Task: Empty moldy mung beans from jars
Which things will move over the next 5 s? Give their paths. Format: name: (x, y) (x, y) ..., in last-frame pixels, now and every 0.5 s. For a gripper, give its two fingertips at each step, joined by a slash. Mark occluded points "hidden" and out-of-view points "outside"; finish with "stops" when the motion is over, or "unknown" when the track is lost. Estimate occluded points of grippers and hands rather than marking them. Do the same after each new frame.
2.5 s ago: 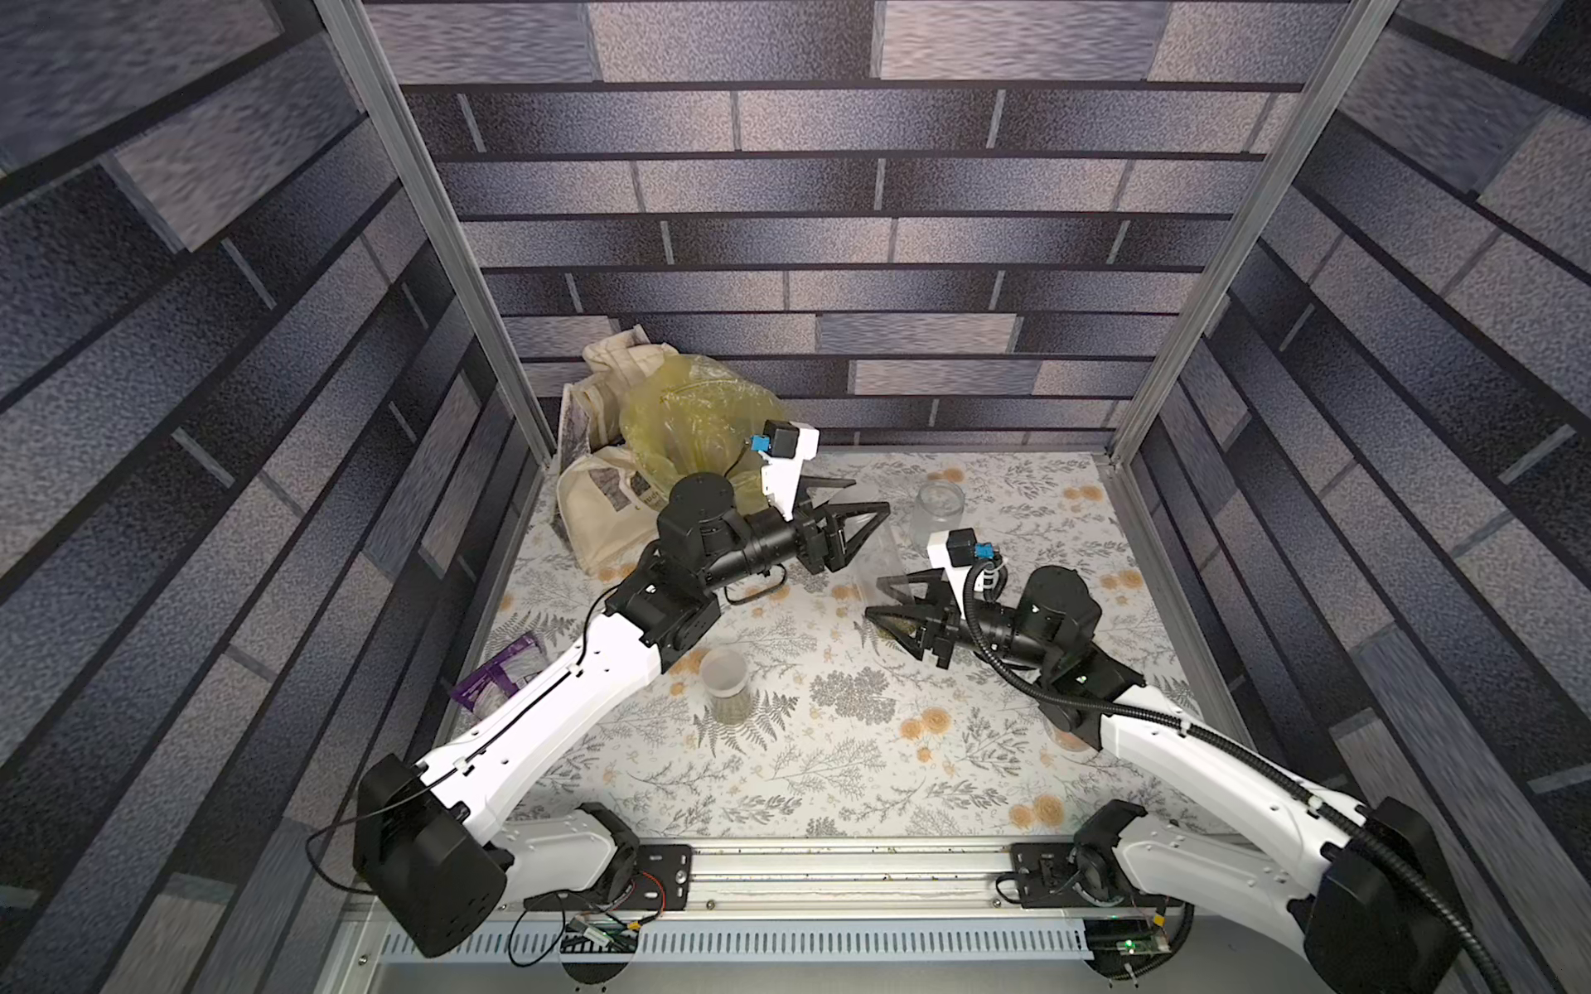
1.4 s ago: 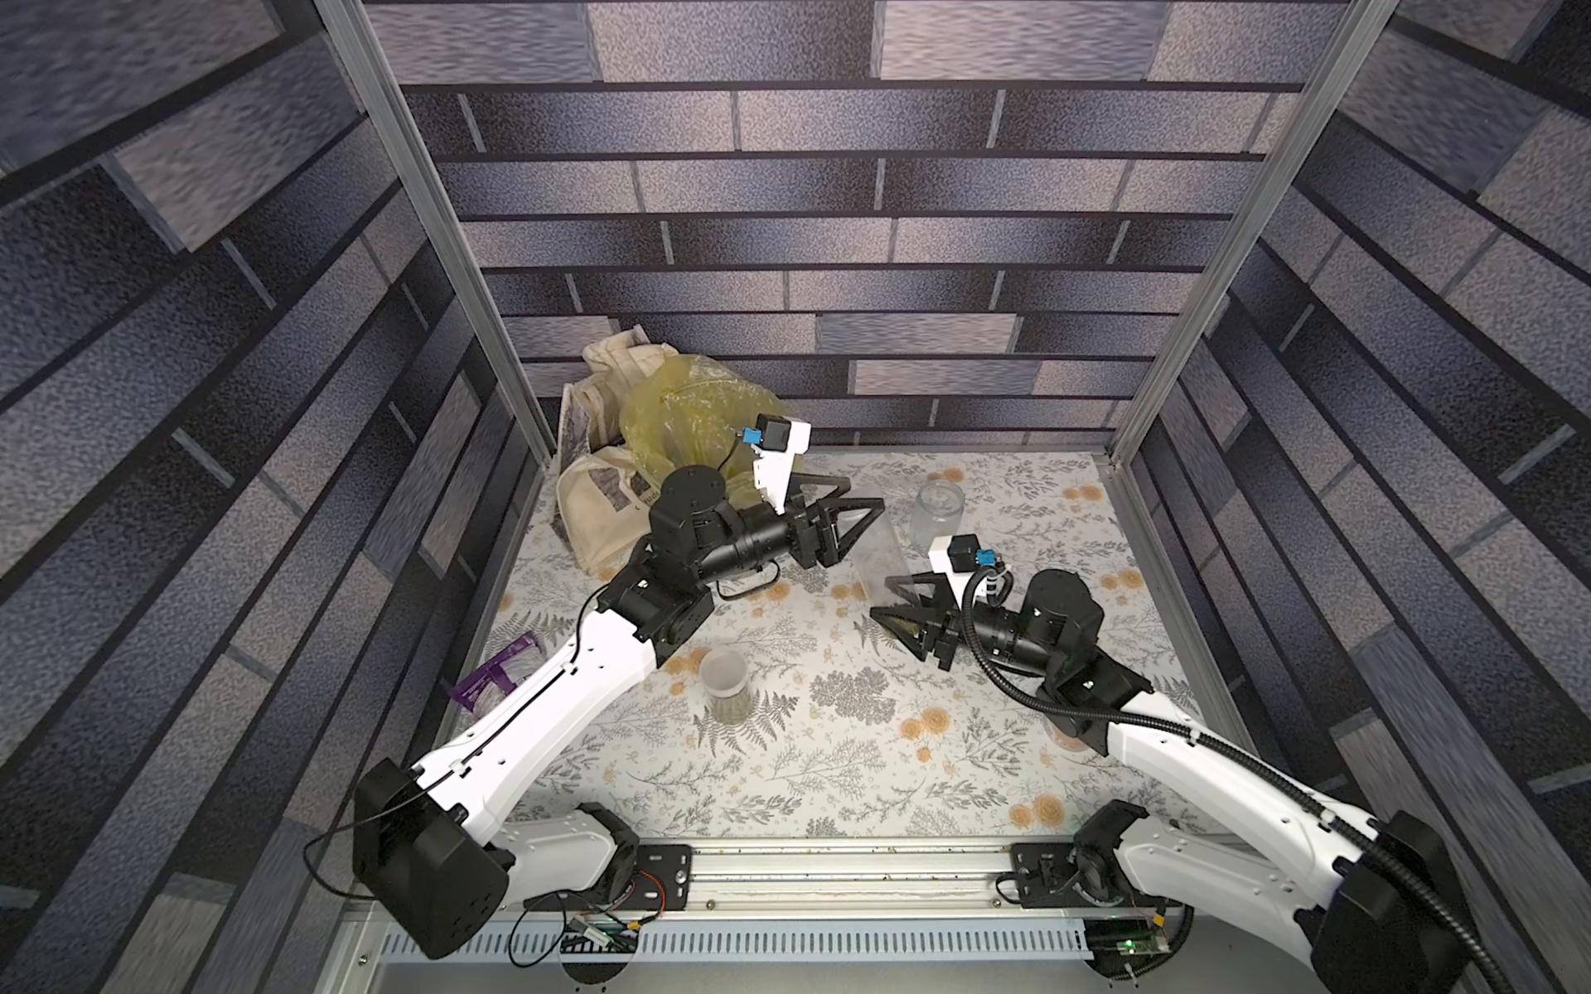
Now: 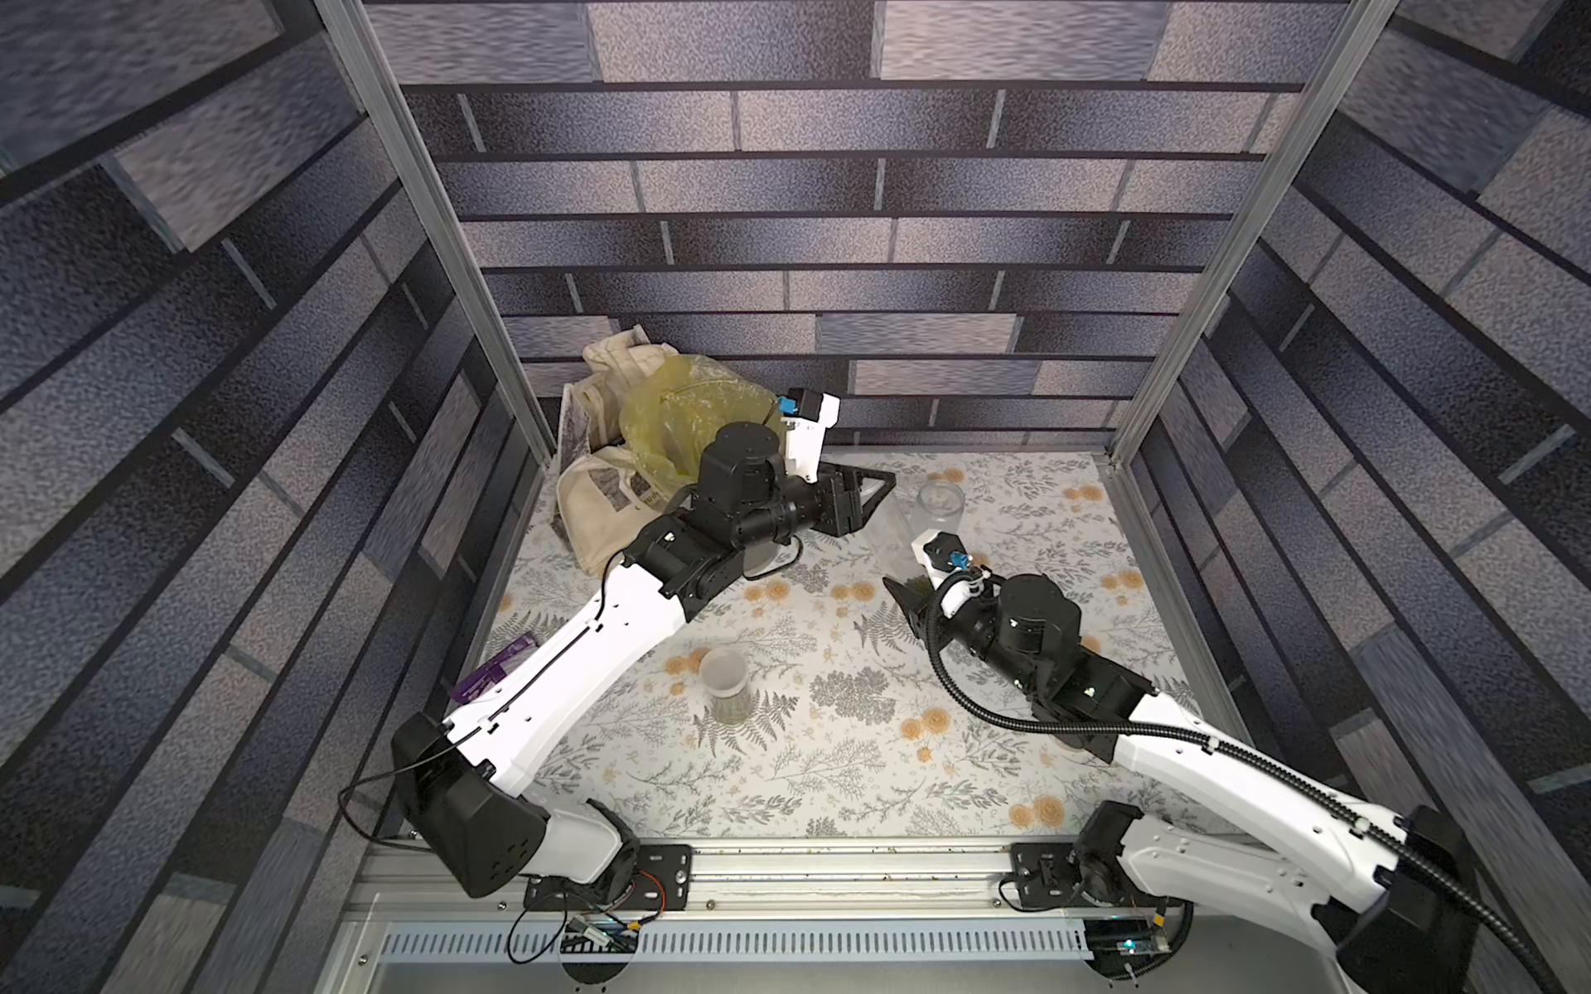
left gripper: (895, 477)/(878, 470) (891, 479)/(874, 470) (883, 470)/(865, 462) (883, 467)/(865, 460) (889, 469)/(871, 463) (873, 466)/(842, 461) (869, 475)/(830, 462) (878, 485)/(844, 468) (885, 488)/(852, 471) (892, 489)/(858, 474) (897, 471)/(871, 458)

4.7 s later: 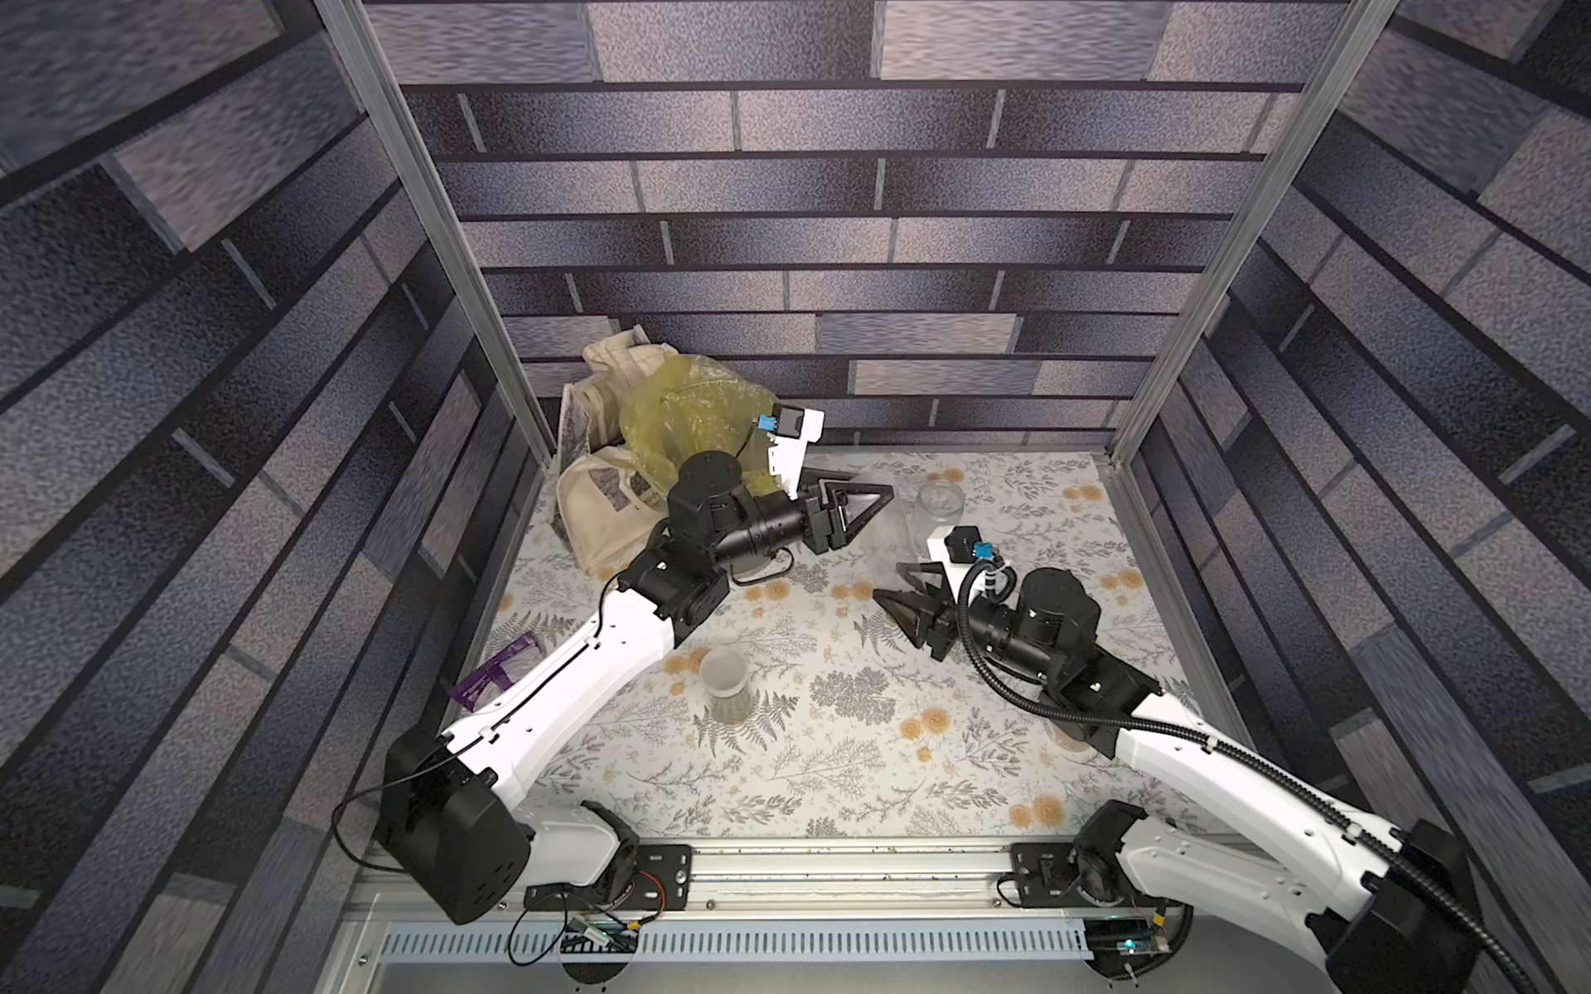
tall clear plastic jar: (892, 529) (899, 508) (902, 493) (901, 489) (910, 487) (936, 487) (962, 487) (955, 507) (945, 519) (940, 524) (927, 529)
left gripper: (895, 490)/(860, 475) (898, 458)/(879, 447) (897, 440)/(887, 429) (890, 440)/(878, 426) (883, 459)/(872, 445) (879, 507)/(870, 495) (875, 554)/(868, 544) (883, 577)/(873, 569) (887, 562)/(875, 557) (910, 522)/(850, 487) (940, 547)/(892, 507)
right gripper: (873, 591)/(897, 564) (887, 557)/(918, 539) (896, 536)/(931, 523) (898, 533)/(933, 519) (908, 532)/(943, 518) (927, 532)/(965, 520) (947, 532)/(987, 522) (942, 554)/(982, 542) (935, 567)/(972, 554) (922, 577)/(962, 557) (910, 584)/(950, 562)

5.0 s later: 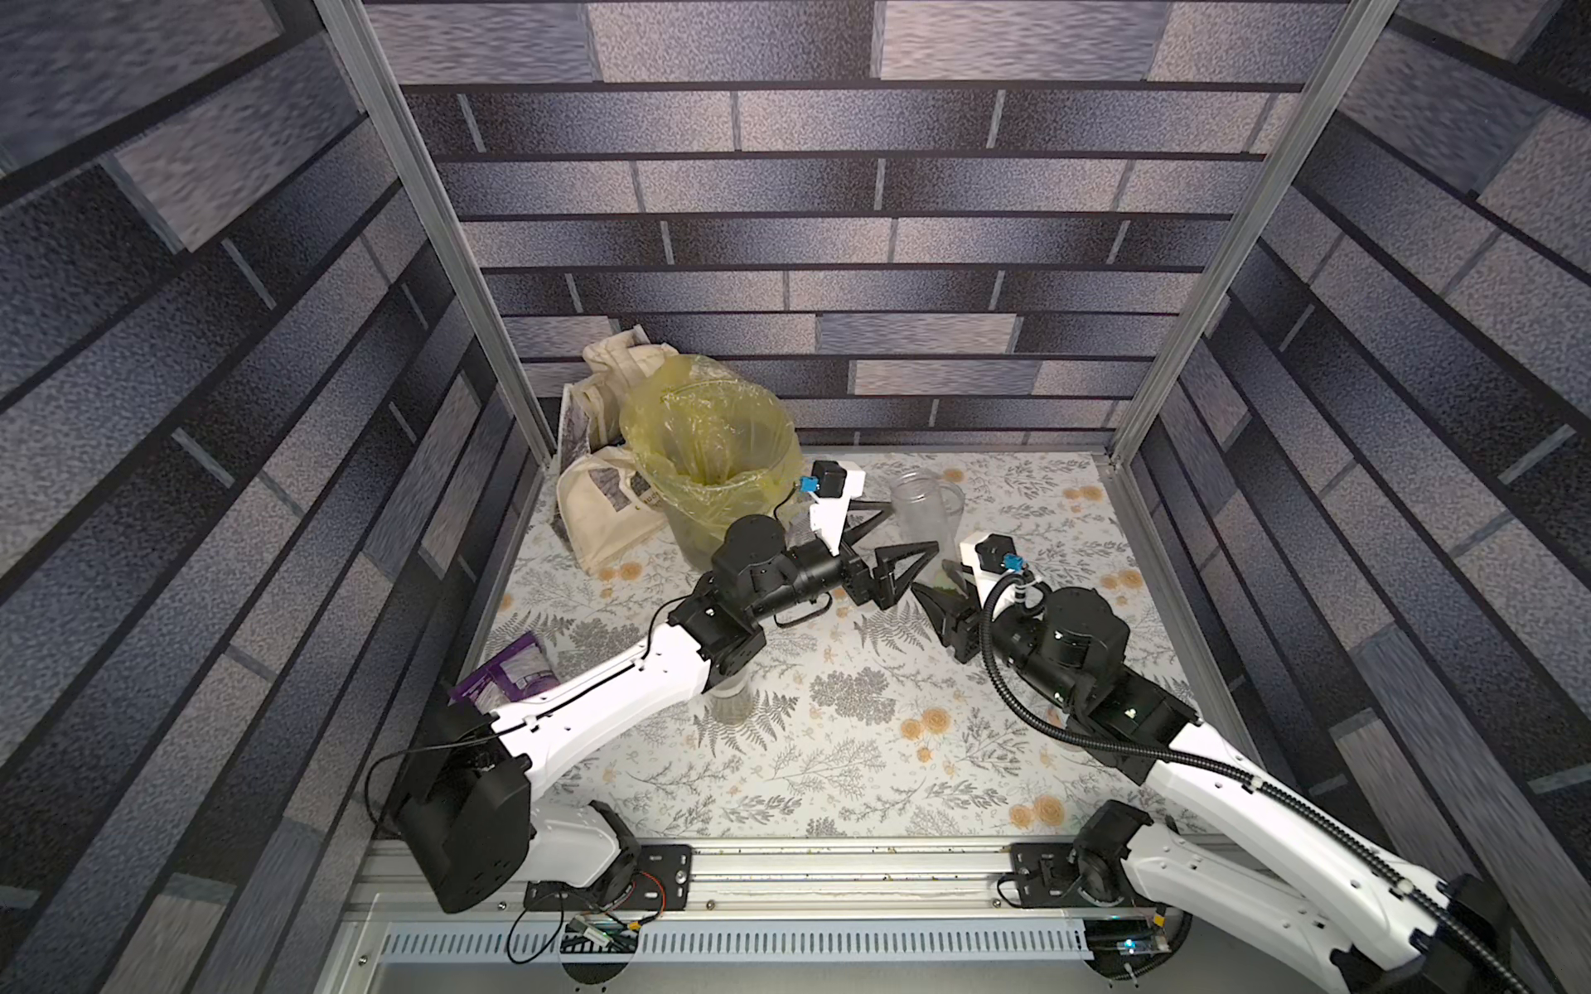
tall clear plastic jar: (927, 529) (920, 529) (911, 524) (885, 504) (858, 479) (839, 472) (835, 470) (851, 476) stops
left gripper: (940, 547)/(892, 507) (955, 527)/(895, 509) (945, 515)/(892, 501) (912, 483)/(865, 473) (877, 450)/(831, 451) (851, 439)/(809, 449) (842, 434)/(802, 448) (858, 440)/(818, 451) stops
right gripper: (910, 584)/(950, 562) (902, 584)/(945, 562) (898, 580)/(943, 555) (887, 585)/(944, 539) (879, 568)/(933, 518) (864, 545)/(917, 496) (853, 529)/(904, 479) (849, 521)/(897, 475) stops

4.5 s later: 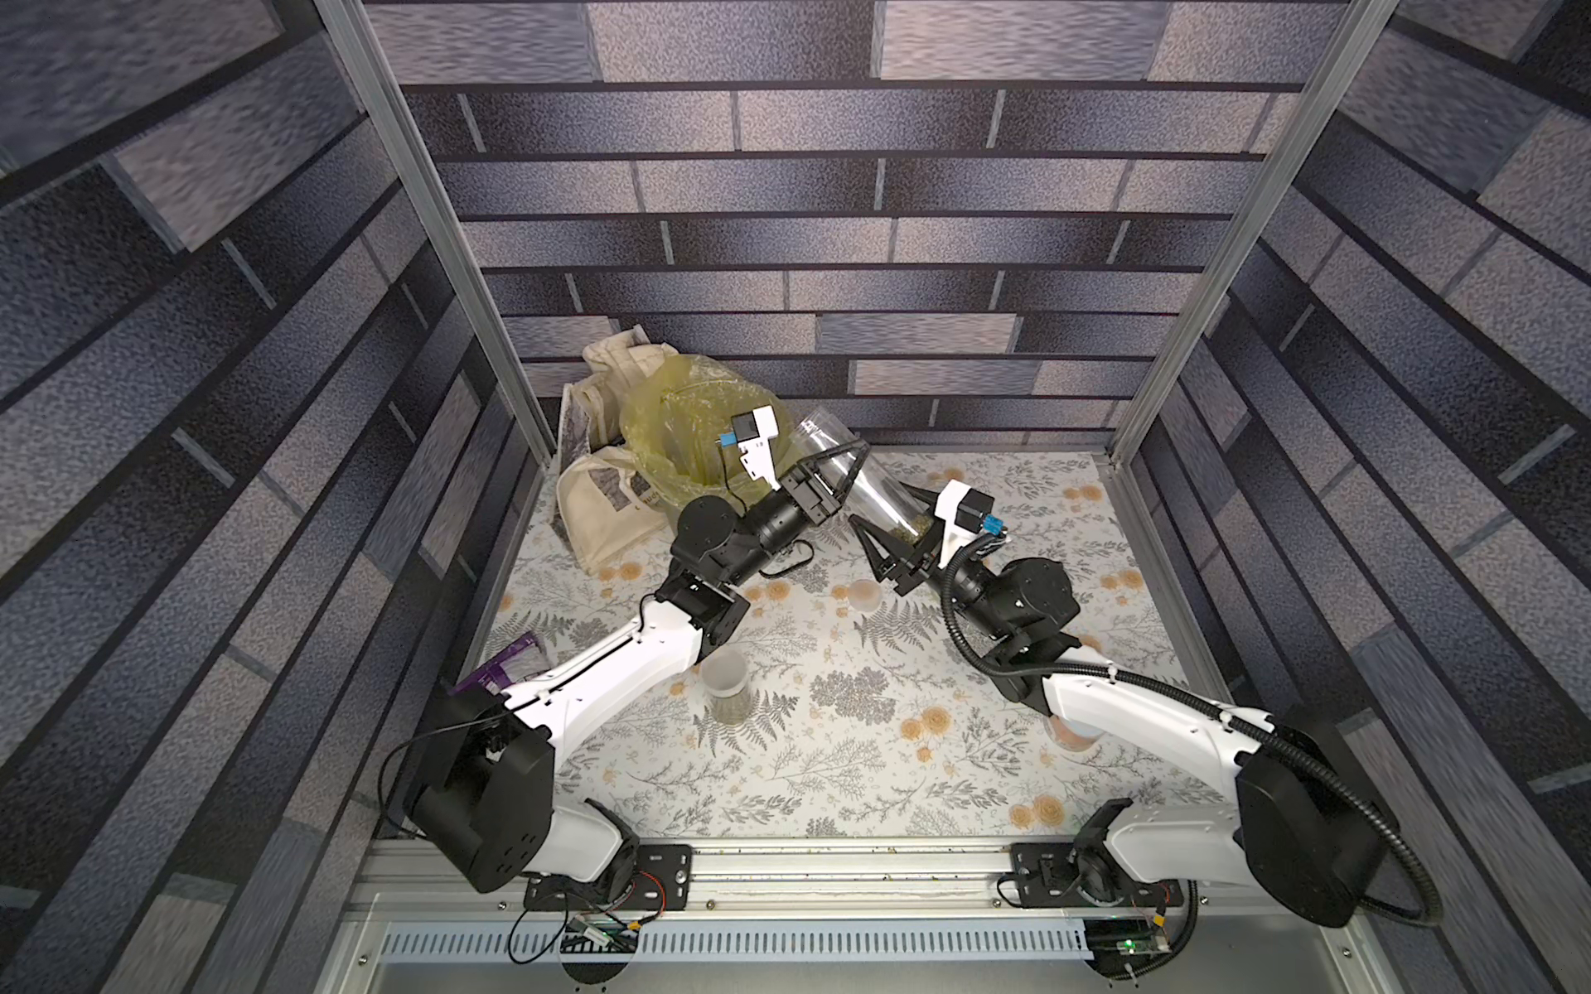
tall clear plastic jar: (863, 477) (861, 475) (850, 475) (803, 406) (748, 410) (739, 430) (744, 427) (772, 408) (780, 402) (788, 414) (800, 426)
left gripper: (865, 445)/(825, 452) (863, 441)/(825, 450) (854, 444)/(809, 456) (726, 449)/(661, 464) (672, 493)/(605, 514) (660, 501)/(595, 526) (680, 497)/(620, 521) (707, 479)/(667, 493) (718, 459)/(682, 476) (739, 432)/(698, 447) (782, 421)/(737, 432)
right gripper: (850, 517)/(895, 480) (850, 511)/(895, 480) (844, 507)/(889, 480) (804, 436)/(840, 413) (757, 423)/(783, 407) (760, 442)/(779, 420) (765, 441)/(784, 419) (777, 433)/(807, 413) (777, 430)/(812, 410) (783, 443)/(820, 425) (799, 459)/(836, 440)

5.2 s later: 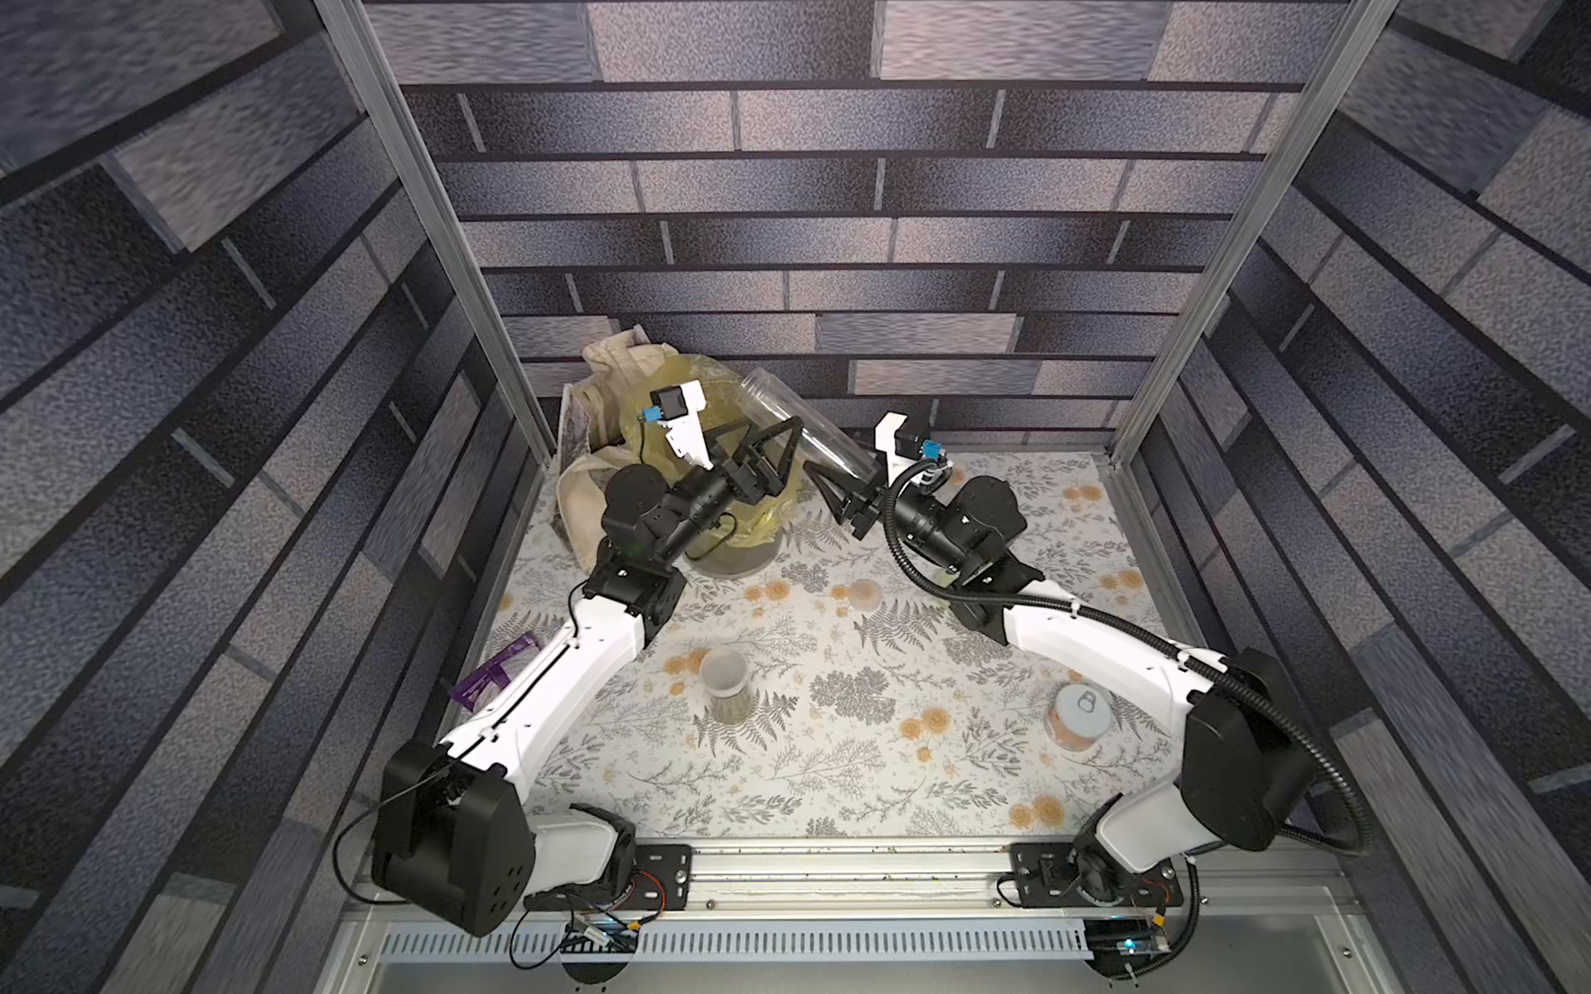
tall clear plastic jar: (805, 430) (810, 445) (804, 445) (791, 449) (810, 476) (838, 509) (854, 520) (870, 510) (885, 495) (899, 480) (902, 471)
left gripper: (800, 420)/(753, 430) (830, 420)/(783, 432) (837, 426)/(784, 434) (832, 441)/(775, 443) (849, 478)/(801, 468) (873, 519)/(835, 497) (889, 530)/(848, 505) (887, 523)/(843, 495) (880, 512)/(834, 480) (874, 502)/(825, 465) (878, 491)/(831, 460)
right gripper: (805, 465)/(843, 445) (803, 480)/(848, 455) (798, 499)/(842, 457) (801, 524)/(836, 467) (825, 513)/(862, 457) (853, 492)/(895, 442) (840, 495)/(884, 455) (854, 477)/(897, 445) (874, 456)/(915, 430) (894, 434)/(934, 415) (903, 421)/(943, 406)

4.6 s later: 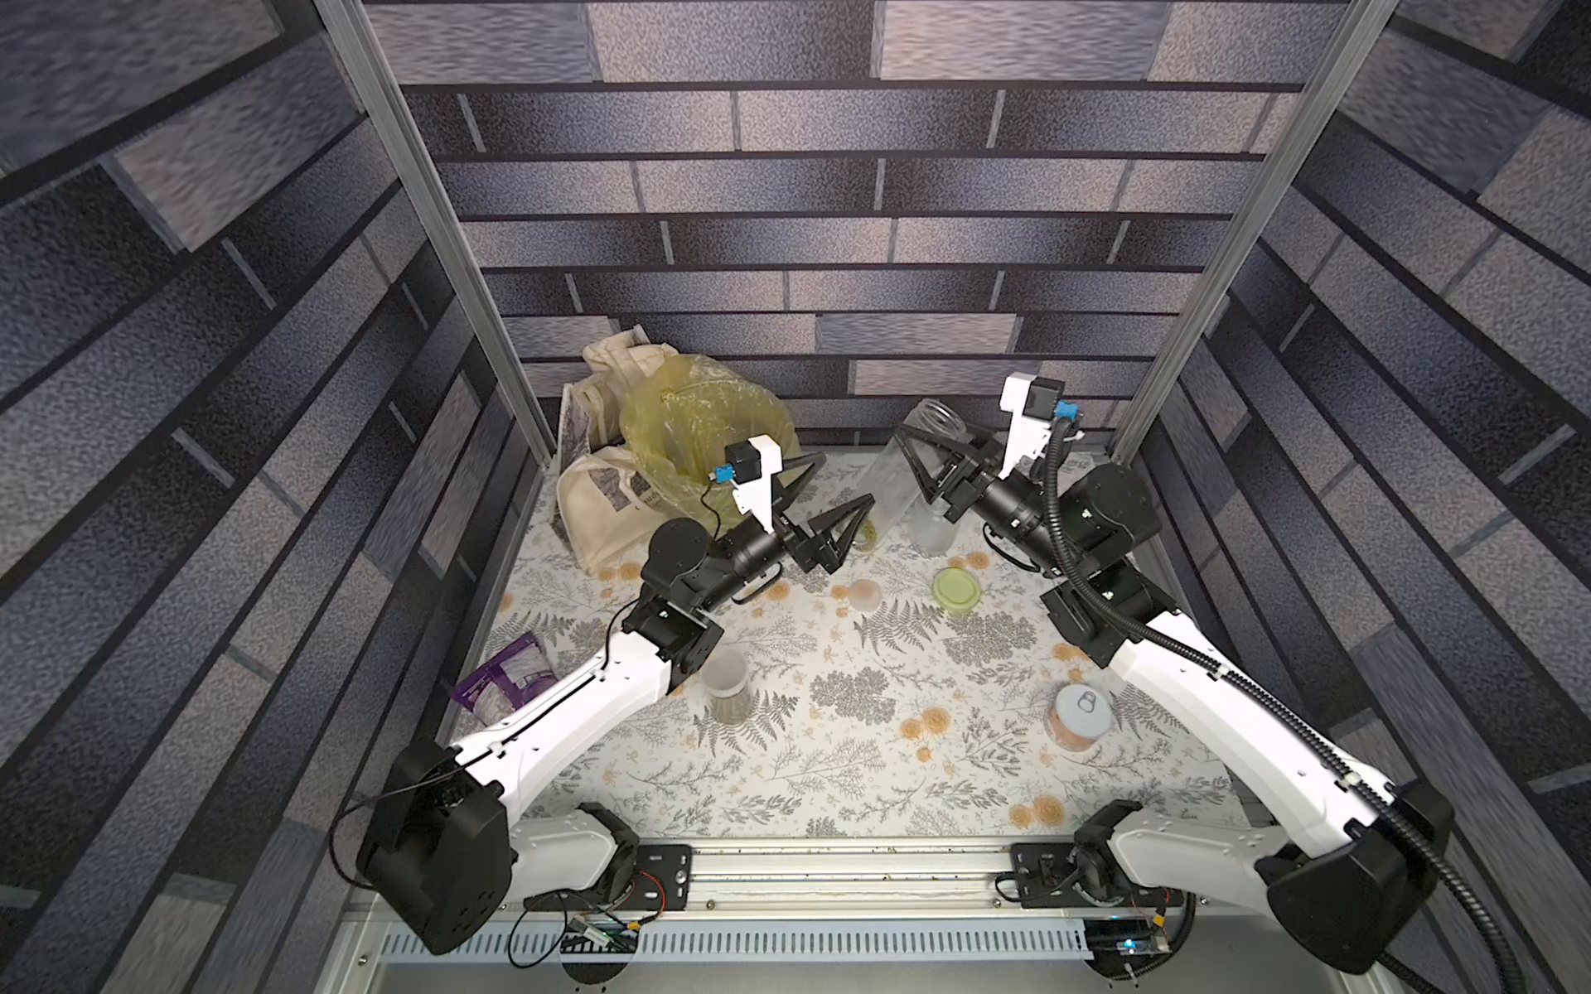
tall clear plastic jar: (902, 477) (902, 469) (901, 461) (899, 452) (895, 440) (890, 428) (885, 420) (881, 420) (863, 418) (824, 415) (781, 416)
left gripper: (873, 499)/(823, 462) (879, 489)/(833, 460) (885, 478)/(844, 457) (889, 469)/(852, 453) (887, 463)/(846, 443) (884, 458)/(841, 436) (883, 455)/(837, 432) (882, 455)/(835, 432) (864, 454)/(820, 433) (826, 450)/(784, 434) (787, 446)/(751, 431)
right gripper: (897, 430)/(937, 413) (905, 418)/(944, 405) (912, 407)/(951, 397) (917, 395)/(957, 389) (916, 384)/(955, 384) (914, 374)/(952, 378) (911, 367)/(947, 372) (903, 368)/(942, 375) (884, 396)/(925, 403) (873, 430)/(909, 432) (876, 471)/(916, 466)

